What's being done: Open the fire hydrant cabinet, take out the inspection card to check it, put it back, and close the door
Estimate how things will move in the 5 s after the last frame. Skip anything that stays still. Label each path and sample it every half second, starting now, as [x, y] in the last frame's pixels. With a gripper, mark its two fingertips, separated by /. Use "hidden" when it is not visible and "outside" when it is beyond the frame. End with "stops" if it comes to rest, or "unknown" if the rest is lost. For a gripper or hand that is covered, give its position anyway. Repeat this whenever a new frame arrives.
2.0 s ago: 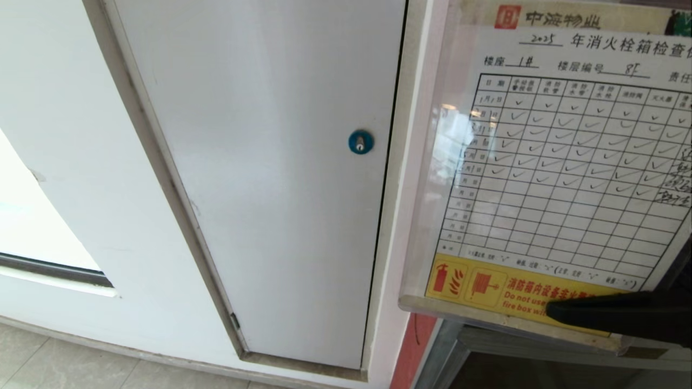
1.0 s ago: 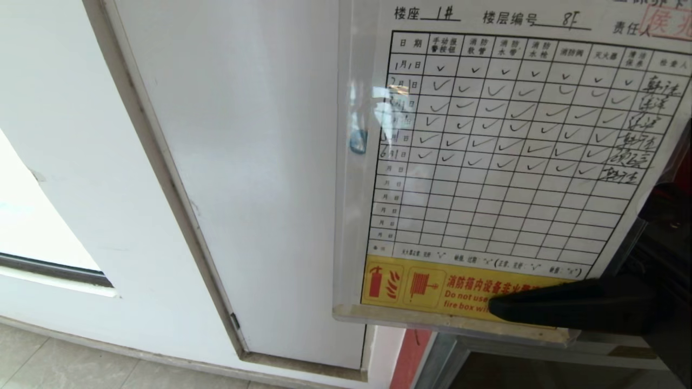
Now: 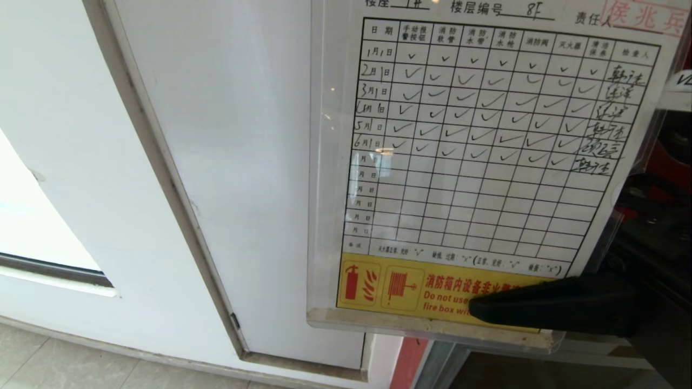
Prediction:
inspection card in clear sleeve: [476, 138] [469, 149] [481, 180] [500, 221] [517, 230] [547, 233] [596, 225] [640, 228] [672, 173] [676, 158] [669, 168]
right gripper: [468, 308]/[480, 303] [469, 325]/[481, 319] [483, 348]/[494, 340] [505, 388]/[516, 384] [519, 388]/[530, 388] [546, 388]/[557, 387] [594, 373]/[603, 367] [663, 345]/[670, 340] outside outside outside

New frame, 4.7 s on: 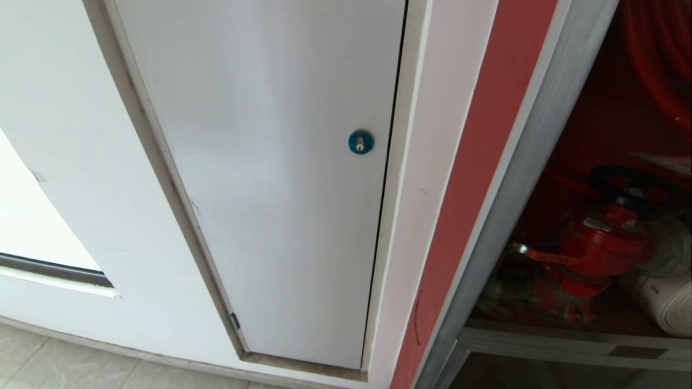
inspection card in clear sleeve: [673, 164] [667, 171] [660, 180] [654, 182] [651, 178] [649, 176] [644, 180] [641, 186] stops

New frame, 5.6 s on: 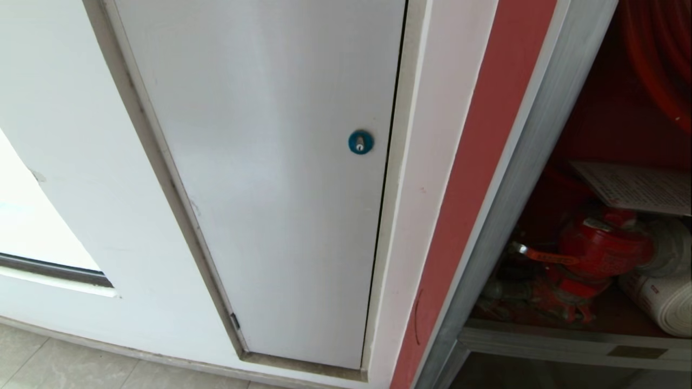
inspection card in clear sleeve: [642, 187] [642, 187] [642, 187] [642, 187] [642, 187] [642, 187] [636, 182] [609, 164] [572, 142] [541, 125] [518, 112]
frosted glass cabinet door: hidden hidden hidden hidden hidden hidden hidden hidden hidden [683, 239] [675, 210]

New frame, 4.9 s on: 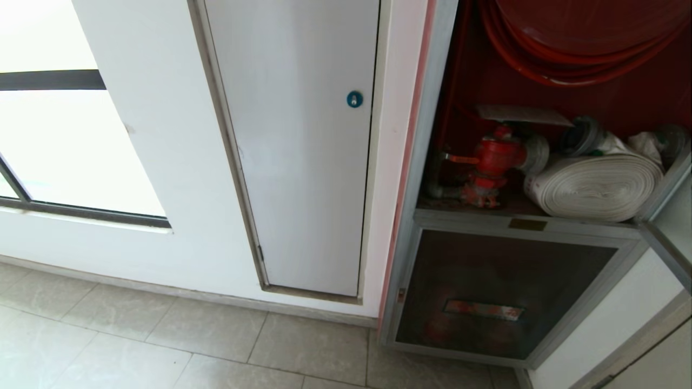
inspection card in clear sleeve: [523, 115] [507, 106] stops
frosted glass cabinet door: [677, 218] [670, 194] stops

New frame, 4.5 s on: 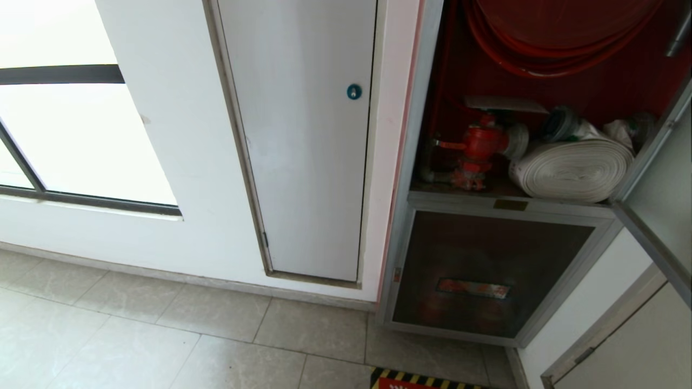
frosted glass cabinet door: [669, 191] [669, 191] [669, 193] [669, 196] [668, 199] [668, 207] [666, 213] [656, 201] [621, 152] [583, 105] [565, 93]
right gripper: outside outside outside outside outside outside outside outside outside [555, 105]/[560, 102] [509, 93]/[515, 90]

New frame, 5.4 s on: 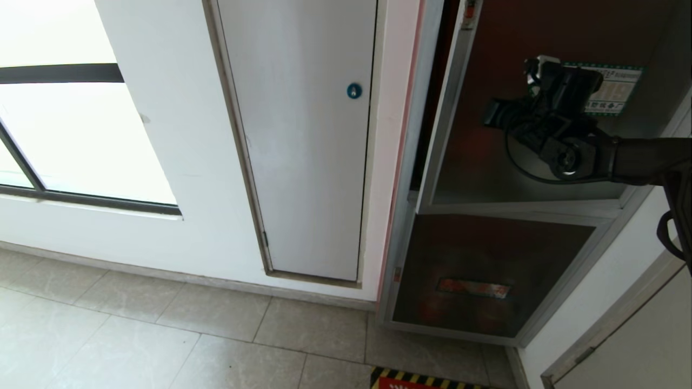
frosted glass cabinet door: [559, 86] [559, 86] [559, 86] [559, 86] [559, 86] [559, 86] [559, 86] [561, 87] [575, 94] [603, 108] [621, 119]
right gripper: [491, 103]/[497, 99] [528, 119]/[535, 116] [566, 136]/[572, 133] outside outside outside outside outside outside outside outside

